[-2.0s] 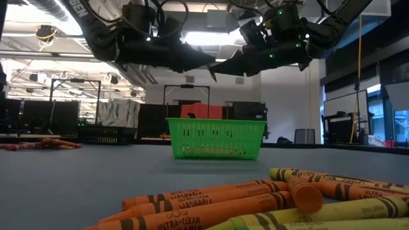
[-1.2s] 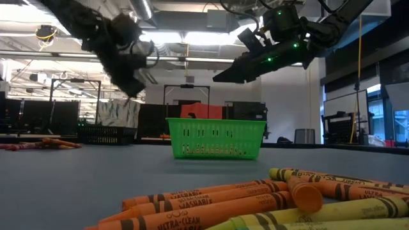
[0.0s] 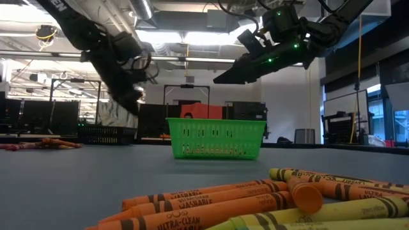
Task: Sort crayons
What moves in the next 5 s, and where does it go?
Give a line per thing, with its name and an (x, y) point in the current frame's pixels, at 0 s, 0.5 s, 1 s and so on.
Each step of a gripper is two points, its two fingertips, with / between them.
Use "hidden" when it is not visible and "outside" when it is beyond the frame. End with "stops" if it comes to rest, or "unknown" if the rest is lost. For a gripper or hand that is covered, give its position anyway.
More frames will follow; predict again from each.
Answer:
orange crayon: hidden hidden hidden hidden hidden hidden hidden hidden (239, 100) (309, 78) (380, 57)
robot's left gripper: (139, 113)/(142, 115) (175, 91)/(176, 90) (178, 87)/(178, 87) stops
robot's right gripper: (215, 81)/(218, 80) (218, 88)/(220, 86) (223, 105)/(225, 103) (217, 127)/(216, 124) (219, 137)/(217, 134) (219, 145)/(217, 142) (219, 148)/(218, 147) (221, 138)/(221, 138) (237, 95)/(237, 95) (292, 57)/(291, 57) (396, 57)/(394, 59)

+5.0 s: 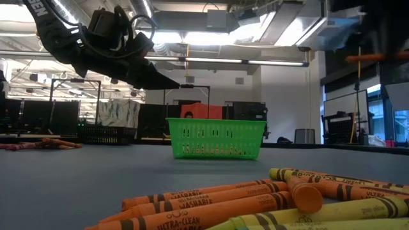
robot's left gripper: (179, 86)/(179, 86) (180, 85)/(180, 85) (179, 86)/(180, 85) (178, 87)/(179, 86) (181, 81)/(182, 79) (183, 82)/(185, 82) (181, 87)/(182, 87) (185, 72)/(187, 71) (186, 71)/(188, 70) (187, 67)/(189, 67) (187, 67)/(189, 67)
robot's right gripper: (396, 57)/(394, 59) outside outside outside (328, 73)/(324, 73) (267, 93)/(270, 91) (249, 108)/(251, 108) (241, 136)/(243, 134) (237, 144)/(237, 141) (230, 150)/(231, 147) (229, 148)/(230, 145)

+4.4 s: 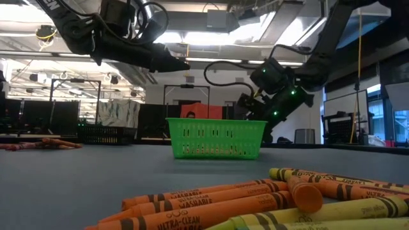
yellow crayon: hidden hidden hidden hidden hidden hidden hidden (215, 79) (207, 64) stops
robot's left gripper: (187, 67)/(189, 67) (187, 67)/(189, 67) (187, 67)/(189, 67) (187, 67)/(189, 67) (187, 67)/(189, 67) (188, 66)/(190, 66) (189, 70)/(191, 70) (191, 70)/(191, 69) (196, 59)/(196, 57) (204, 62)/(204, 60) (204, 62)/(204, 62)
robot's right gripper: (231, 148)/(232, 145) (229, 150)/(230, 147) (229, 147)/(229, 145) (232, 153)/(232, 151) (234, 153)/(234, 153) (238, 141)/(238, 141) (236, 106)/(236, 106) (221, 80)/(221, 80) (213, 65)/(213, 65) (211, 69)/(211, 69) (211, 69)/(211, 69)

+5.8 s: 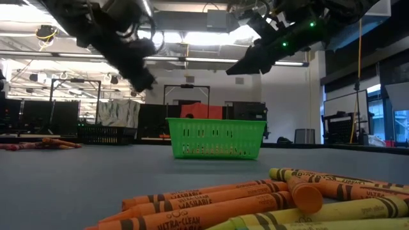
yellow crayon: (148, 89) (116, 112) hidden hidden hidden hidden hidden hidden hidden hidden hidden
robot's left gripper: (148, 86)/(148, 87) (116, 107)/(117, 107) (114, 110)/(119, 114) (113, 117)/(117, 120) (163, 93)/(166, 93) (175, 99)/(177, 98) (177, 94)/(179, 94) (178, 91)/(180, 91) stops
robot's right gripper: (227, 73)/(230, 70) (226, 71)/(228, 69) (226, 71)/(228, 69) (226, 72)/(228, 70) (226, 71)/(228, 70) (232, 108)/(236, 106) (238, 134)/(241, 133) (231, 143)/(232, 142) (223, 151)/(224, 149) (224, 150)/(224, 150) (221, 128)/(221, 128)

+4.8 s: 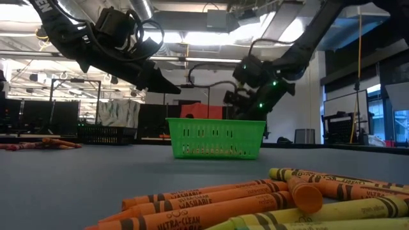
yellow-green crayon: hidden (208, 103) (200, 92) (198, 86) (198, 86) (175, 95) (120, 109) (107, 117) hidden hidden hidden
robot's left gripper: (178, 91)/(180, 92) (181, 89)/(181, 89) (184, 84)/(182, 85) (185, 78)/(184, 79) (185, 80)/(185, 80) (162, 88)/(162, 89) (115, 104)/(115, 104) (105, 111)/(108, 113) (145, 99)/(147, 99) (171, 94)/(172, 94) (180, 99)/(181, 99)
robot's right gripper: (224, 143)/(224, 143) (217, 106)/(217, 106) (207, 94)/(207, 94) (203, 87)/(203, 87) (203, 87)/(203, 86) (222, 89)/(221, 89) (224, 92)/(224, 91) (224, 92)/(224, 91) (224, 93)/(224, 91) (231, 108)/(233, 107) (235, 135)/(235, 134)

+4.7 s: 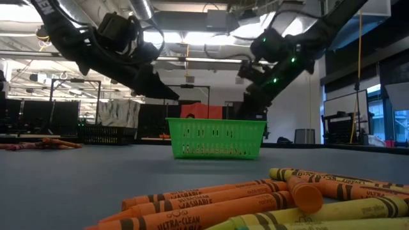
yellow-green crayon: hidden hidden hidden hidden hidden hidden hidden (215, 68) (210, 59) (212, 63) (212, 66)
robot's left gripper: (177, 98)/(178, 97) (181, 96)/(182, 97) (183, 91)/(184, 93) (182, 91)/(183, 92) (182, 91)/(183, 93) (182, 91)/(183, 93) (183, 89)/(184, 90) (196, 73)/(197, 73) (214, 59)/(214, 58) (215, 53)/(215, 52) (215, 56)/(215, 56)
robot's right gripper: (233, 120)/(236, 119) (234, 139)/(234, 137) (228, 145)/(229, 143) (232, 148)/(232, 146) (237, 151)/(237, 150) (238, 152)/(238, 152) (232, 128)/(232, 128) (222, 73)/(222, 73) (218, 66)/(218, 66) (219, 70)/(219, 70) (222, 73)/(222, 73)

